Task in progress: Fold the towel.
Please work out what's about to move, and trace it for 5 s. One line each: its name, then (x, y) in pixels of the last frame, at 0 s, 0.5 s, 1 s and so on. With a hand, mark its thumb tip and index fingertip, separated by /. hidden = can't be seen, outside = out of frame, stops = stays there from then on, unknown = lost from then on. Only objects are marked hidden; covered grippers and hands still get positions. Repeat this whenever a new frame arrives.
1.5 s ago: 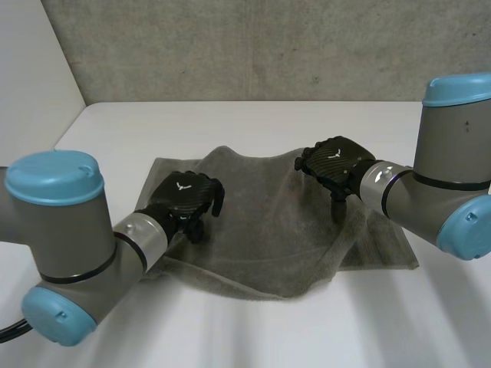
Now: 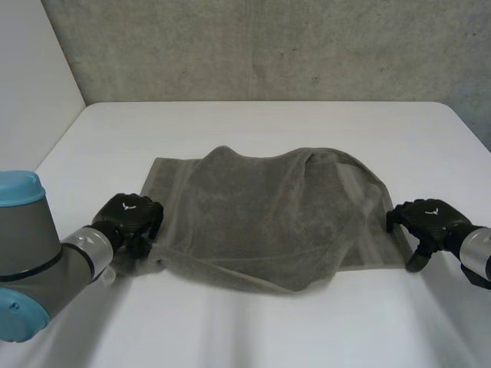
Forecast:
gray towel: (268, 218) (262, 217) (260, 211) (263, 198) (265, 213) (263, 219) (264, 204) (278, 148) (289, 117) (266, 192) (269, 217)
left hand: (143, 253)/(153, 236) (144, 252)/(153, 236) (140, 243)/(149, 226) (129, 217)/(137, 200) (134, 243)/(147, 225) (132, 257)/(150, 234) (129, 224)/(145, 202) (123, 110)/(134, 94) (101, 75)/(112, 60) (97, 196)/(107, 173) (108, 203)/(122, 179)
right hand: (411, 268)/(389, 229) (399, 249)/(384, 224) (402, 214)/(391, 198) (434, 158)/(422, 140) (426, 175)/(414, 161) (421, 193)/(409, 181) (428, 169)/(417, 156) (441, 97)/(431, 79) (433, 99)/(422, 79) (444, 190)/(429, 174) (458, 222)/(442, 205)

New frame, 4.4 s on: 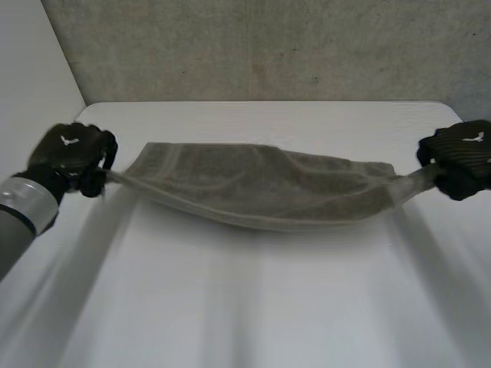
gray towel: (265, 186) (269, 216) (269, 218) (269, 212) (273, 213) (283, 215) (304, 217) (324, 220) (292, 219) (285, 222) (285, 222)
left hand: (95, 192)/(105, 170) (102, 209)/(117, 183) (134, 183)/(146, 163) (150, 177)/(157, 157) (150, 188)/(161, 146) (149, 194)/(162, 139) (147, 196)/(159, 138) (145, 197)/(157, 137) (157, 195)/(170, 134) (193, 192)/(213, 127) (238, 222)/(259, 158)
right hand: (438, 182)/(424, 166) (466, 225)/(449, 209) (424, 211)/(414, 192) (415, 191)/(405, 173) (422, 209)/(404, 163) (435, 215)/(416, 159) (456, 204)/(449, 167) (477, 192)/(481, 175) (246, 204)/(229, 187) (292, 213)/(250, 144) (367, 252)/(345, 228)

